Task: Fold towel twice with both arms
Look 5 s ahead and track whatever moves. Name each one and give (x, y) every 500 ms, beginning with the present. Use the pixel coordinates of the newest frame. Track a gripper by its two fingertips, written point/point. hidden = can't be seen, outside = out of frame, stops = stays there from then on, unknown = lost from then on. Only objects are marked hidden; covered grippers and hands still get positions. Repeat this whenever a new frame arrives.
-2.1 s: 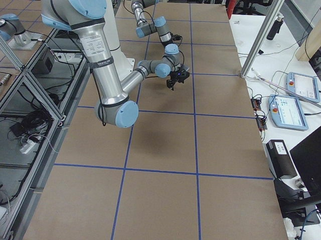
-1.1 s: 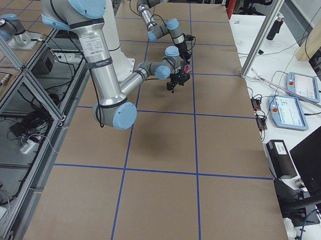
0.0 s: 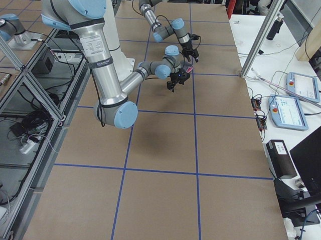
robot's left gripper: (191, 62)/(197, 63) (194, 54)/(202, 54) (193, 46)/(201, 46) (194, 45)/(202, 45) stops
robot's right gripper: (183, 84)/(174, 91) (188, 79)/(180, 87) (189, 69)/(182, 77) (191, 66)/(185, 75) (190, 66)/(186, 74) (189, 68)/(185, 75) (188, 69)/(186, 75) (188, 71)/(186, 74) (187, 71)/(187, 71) stops

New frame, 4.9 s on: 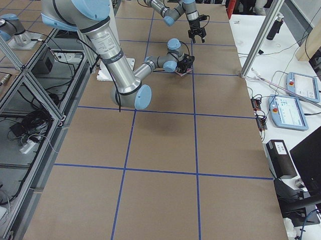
robot's left gripper: (195, 43)/(203, 43) (195, 43)/(203, 43) (194, 45)/(202, 45) (188, 52)/(196, 53) (188, 58)/(195, 59) (188, 63)/(195, 63) (187, 64)/(194, 65) (185, 63)/(192, 64) (186, 60)/(192, 61) (187, 59)/(194, 59) (191, 62)/(198, 63)
robot's right gripper: (185, 71)/(185, 71) (186, 71)/(185, 72) (189, 67)/(186, 73) (195, 70)/(191, 77) (201, 76)/(196, 84) (202, 79)/(197, 86) (202, 79)/(197, 86) stops

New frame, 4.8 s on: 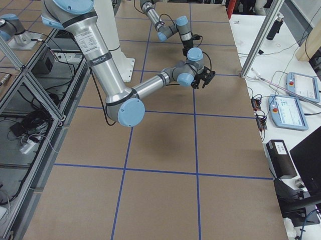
robot's left gripper: (189, 61)/(196, 61) (192, 64)/(200, 64) (194, 65)/(201, 66) (196, 64)/(203, 65) (204, 49)/(211, 49) (202, 28)/(206, 31) (196, 10)/(195, 16) (183, 3)/(181, 8) outside/(176, 2) outside outside
robot's right gripper: (203, 80)/(198, 88) (204, 82)/(198, 90) (204, 84)/(198, 91) (205, 84)/(199, 92) (210, 85)/(202, 95) (207, 97)/(204, 110) (199, 121)/(200, 134) (188, 136)/(190, 151) (185, 140)/(186, 155) (182, 143)/(184, 158) (182, 143)/(184, 159)

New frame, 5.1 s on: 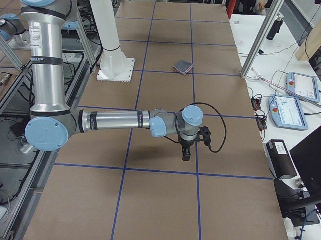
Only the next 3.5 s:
robot's right gripper: (182, 143)/(184, 158) (184, 140)/(188, 156) (181, 145)/(184, 161) (179, 143)/(181, 160) (178, 144)/(180, 161) stops

